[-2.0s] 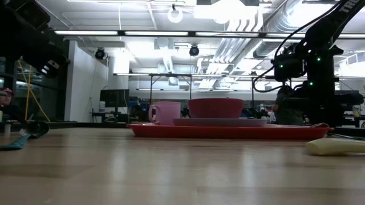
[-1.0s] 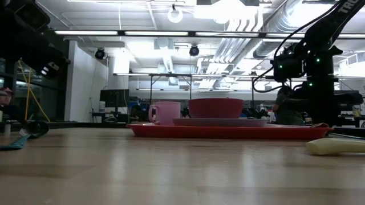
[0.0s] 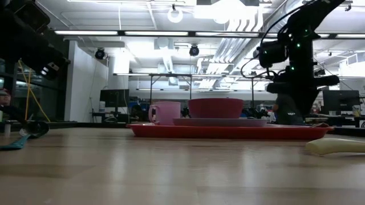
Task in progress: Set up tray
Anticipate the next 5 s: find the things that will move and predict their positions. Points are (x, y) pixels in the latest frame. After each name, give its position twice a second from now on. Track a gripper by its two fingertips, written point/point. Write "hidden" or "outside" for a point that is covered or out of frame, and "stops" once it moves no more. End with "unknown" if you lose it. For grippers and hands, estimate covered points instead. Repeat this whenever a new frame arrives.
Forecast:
metal fork: (308, 118) (296, 107) (291, 110) (287, 116) (283, 122) (282, 124) (285, 125) stops
robot's right gripper: (305, 116)/(305, 116) (292, 108)/(292, 108) (275, 106)/(276, 106) (272, 115)/(273, 115) (273, 124)/(273, 124) (272, 124)/(273, 124) (274, 126)/(274, 126) (275, 132)/(276, 132) (274, 131)/(275, 131) stops

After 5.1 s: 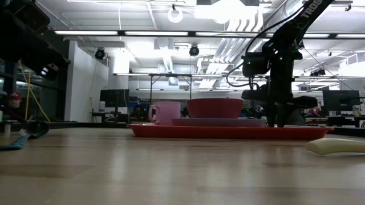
robot's left gripper: (63, 60)/(47, 48) (63, 59)/(47, 47) (63, 59)/(47, 47) (63, 59)/(47, 47) (66, 43)/(50, 28) (74, 7)/outside outside outside (84, 25)/(80, 7) (36, 63)/(42, 49) (30, 89)/(38, 81)
robot's right gripper: (270, 130)/(276, 131) (270, 130)/(276, 131) (268, 114)/(273, 115) (262, 91)/(267, 94) (261, 66)/(265, 70) (273, 49)/(275, 53) (290, 49)/(292, 54) (286, 57)/(286, 63) (284, 55)/(284, 60) stops

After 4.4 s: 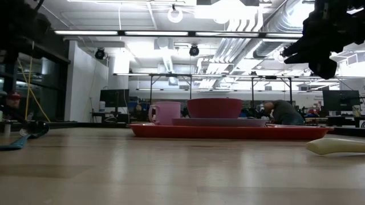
spoon with teal handle: (22, 139) (22, 139) (22, 139) (22, 139) (20, 137) (19, 135) (20, 137) (19, 137) (14, 134) (39, 127) (126, 76)
robot's left gripper: (39, 59)/(45, 44) (32, 83)/(39, 74) (32, 102)/(42, 98) (47, 106)/(55, 102) (40, 116)/(46, 113) (39, 128)/(43, 127) (44, 128)/(48, 125) (47, 126)/(48, 125) (47, 125)/(47, 124) (76, 105)/(76, 105) (125, 60)/(125, 59)

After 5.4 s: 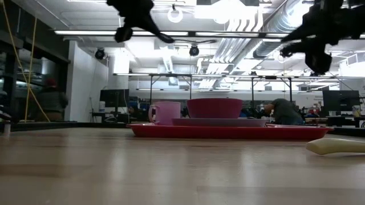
spoon with teal handle: (186, 40) (241, 41) (252, 44) (263, 47) (270, 49) (273, 49) (275, 48) (276, 47) (277, 48) (277, 49) (278, 51)
robot's left gripper: (161, 34)/(161, 34) (204, 34)/(204, 34) (229, 34)/(229, 34) (235, 37)/(235, 37) (235, 44)/(235, 44) (236, 43)/(236, 43) (236, 43)/(236, 43) (237, 42)/(237, 42) (237, 42)/(237, 42) (236, 43)/(236, 43) (238, 48)/(238, 48)
robot's right gripper: (279, 44)/(279, 50) (268, 18)/(267, 24) (267, 18)/(267, 22) (272, 33)/(274, 37) (267, 36)/(270, 43) (262, 44)/(266, 51) (259, 50)/(265, 56) (258, 59)/(262, 62) (258, 60)/(262, 63) (262, 62)/(265, 64) (260, 50)/(263, 53)

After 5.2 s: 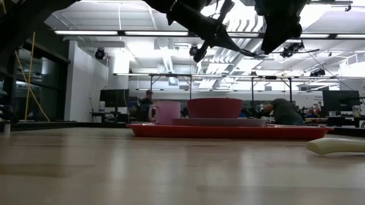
robot's left gripper: (238, 48)/(238, 48) (239, 47)/(239, 47) (239, 46)/(239, 46) (238, 47)/(238, 47) (237, 48)/(237, 48) (237, 48)/(237, 48) (237, 47)/(238, 47) (237, 47)/(239, 45) (235, 50)/(236, 47) (226, 57)/(228, 55) (208, 70)/(210, 68)
robot's right gripper: (261, 51)/(264, 54) (262, 51)/(264, 54) (263, 63)/(265, 64) (263, 63)/(265, 64) (264, 64)/(264, 64) (264, 64)/(264, 64) (264, 64)/(264, 64) (264, 65)/(264, 65) (266, 65)/(266, 65) (269, 62)/(269, 62) (260, 60)/(260, 60)

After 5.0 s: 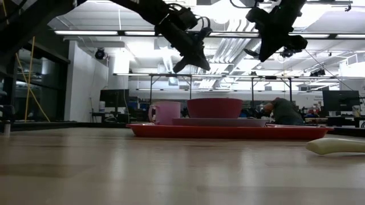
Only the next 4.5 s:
spoon with teal handle: (274, 54) (267, 63) (269, 73) (270, 81) (270, 92) (270, 103) (270, 110) (270, 112) (270, 112) (272, 118)
robot's left gripper: (208, 70)/(210, 68) (194, 63)/(195, 61) (184, 39)/(185, 37) (168, 41)/(169, 40) (163, 44)/(164, 42) (169, 49)/(169, 47) (168, 51)/(169, 49) (164, 50)/(164, 48) (145, 45)/(145, 43) (143, 46)/(143, 44)
robot's right gripper: (260, 60)/(260, 60) (255, 71)/(255, 71) (260, 81)/(260, 81) (262, 90)/(262, 90) (264, 107)/(264, 107) (265, 114)/(265, 114) (262, 118)/(262, 118) (261, 118)/(261, 118) (261, 118)/(261, 118) (265, 127)/(265, 127)

